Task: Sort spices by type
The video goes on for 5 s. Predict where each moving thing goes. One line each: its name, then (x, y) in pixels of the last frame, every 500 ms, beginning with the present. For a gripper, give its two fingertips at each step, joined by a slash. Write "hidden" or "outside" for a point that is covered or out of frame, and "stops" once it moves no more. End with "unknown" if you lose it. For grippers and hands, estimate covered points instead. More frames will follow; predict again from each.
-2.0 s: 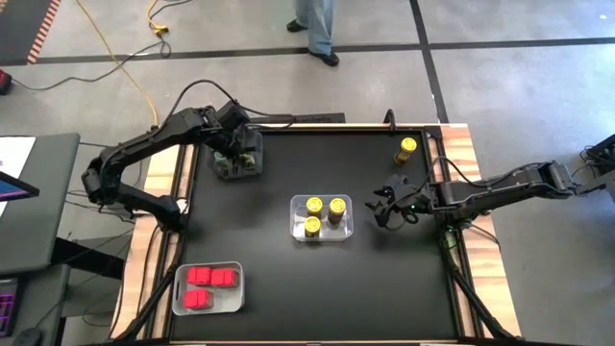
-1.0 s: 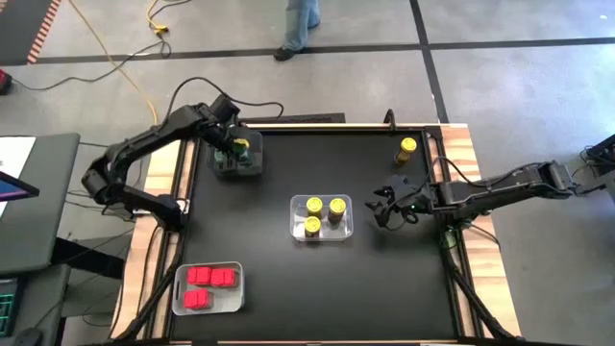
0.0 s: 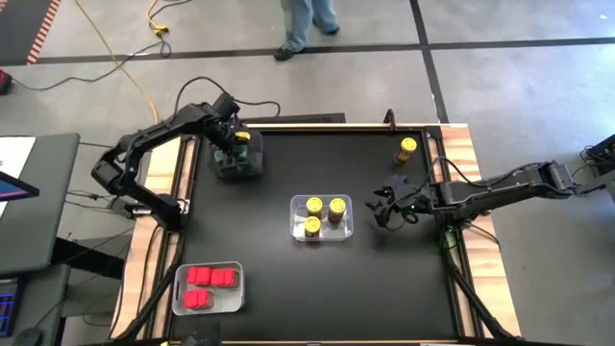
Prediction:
robot's left gripper: (243, 149)/(243, 159) (244, 152)/(244, 162) (245, 153)/(245, 163) (245, 152)/(246, 162) (245, 152)/(246, 162) (245, 151)/(246, 163) (244, 151)/(246, 164) (244, 151)/(246, 164) (244, 149)/(246, 162) (241, 140)/(244, 155) (234, 133)/(241, 147)

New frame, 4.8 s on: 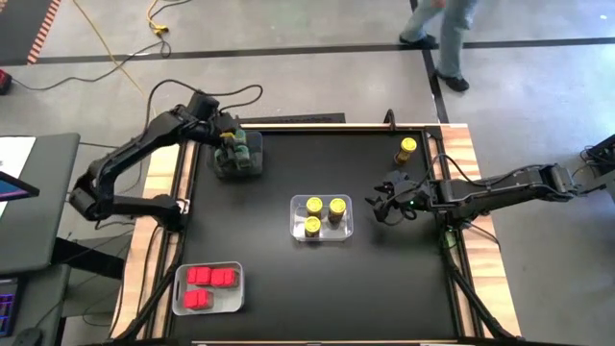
robot's left gripper: (237, 135)/(242, 149) (231, 133)/(241, 142) (242, 143)/(252, 154) (248, 150)/(259, 160) (249, 155)/(262, 161) (249, 156)/(262, 162) (250, 155)/(263, 161) (246, 137)/(259, 145) (234, 129)/(247, 138) (229, 120)/(242, 130) (228, 119)/(241, 130)
robot's right gripper: (364, 198)/(374, 188) (364, 198)/(374, 188) (364, 199)/(374, 189) (364, 198)/(374, 188) (365, 191)/(376, 182) (365, 191)/(376, 181) (364, 178)/(375, 171) (361, 144)/(373, 137) (384, 119)/(402, 118) (388, 118)/(406, 121) (385, 121)/(403, 125)

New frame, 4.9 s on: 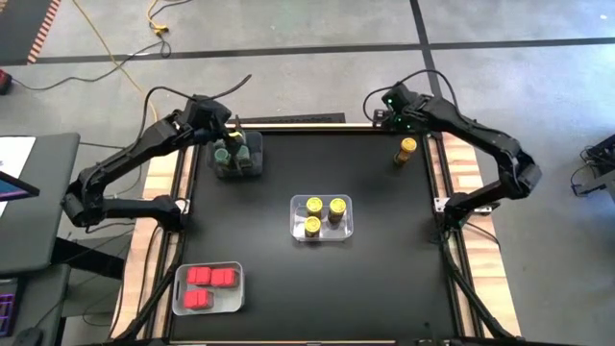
yellow-capped spice bottle: (405, 152) (405, 152) (405, 152) (405, 152) (405, 152) (405, 152) (405, 152) (405, 152) (403, 146) (399, 157) (374, 183)
robot's left gripper: (228, 119)/(241, 130) (228, 119)/(241, 130) (229, 118)/(241, 129) (230, 116)/(242, 127) (230, 116)/(242, 127) (229, 117)/(242, 128) (228, 119)/(241, 130) (228, 119)/(241, 130) (228, 119)/(241, 130) (239, 129)/(250, 141) (255, 166)/(262, 182)
robot's right gripper: (385, 122)/(402, 125) (384, 122)/(407, 126) (392, 131)/(415, 136) (399, 135)/(421, 143) (402, 135)/(423, 144) (395, 141)/(417, 149) (399, 145)/(416, 151) (401, 146)/(415, 151) (399, 141)/(413, 144) (399, 151)/(412, 149) (380, 186)/(388, 174)

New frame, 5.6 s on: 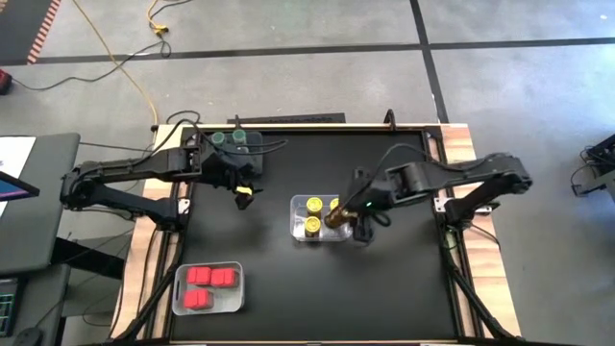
robot's right gripper: (341, 221)/(342, 203) (341, 235)/(341, 217) (335, 232)/(335, 215) stops

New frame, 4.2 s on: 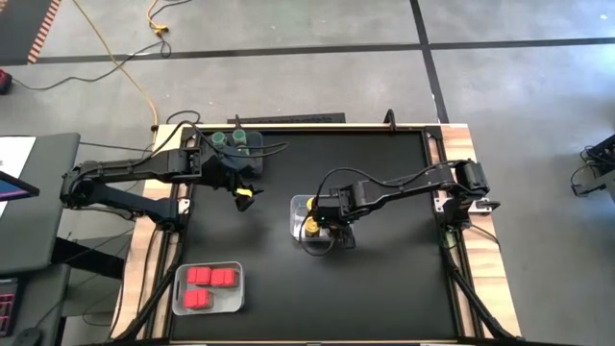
robot's left gripper: (257, 174)/(263, 190) (257, 174)/(263, 190) (257, 174)/(263, 190) (257, 174)/(263, 190) (257, 174)/(263, 190) (257, 174)/(263, 190) (258, 176)/(263, 192) (255, 196)/(257, 213) (245, 193)/(246, 211) (238, 189)/(238, 207) (243, 199)/(242, 216)
robot's right gripper: (335, 234)/(334, 218) (333, 234)/(333, 218) (333, 235)/(333, 217) (334, 231)/(334, 212) (350, 218)/(351, 198) (375, 211)/(381, 195) (381, 213)/(386, 197) (385, 222)/(390, 207) stops

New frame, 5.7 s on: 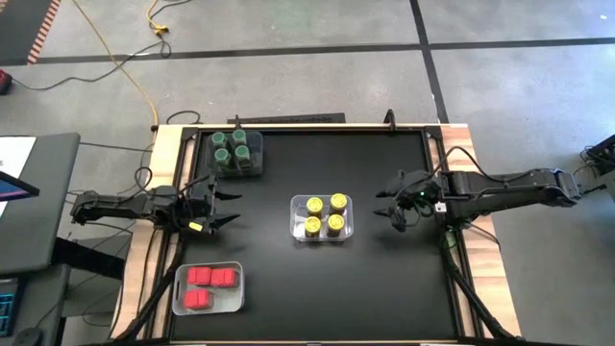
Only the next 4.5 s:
robot's right gripper: (373, 213)/(376, 197) (369, 220)/(370, 203) (368, 223)/(367, 207) (379, 220)/(376, 203) (388, 214)/(384, 196) (387, 219)/(383, 201) (382, 224)/(379, 205) stops

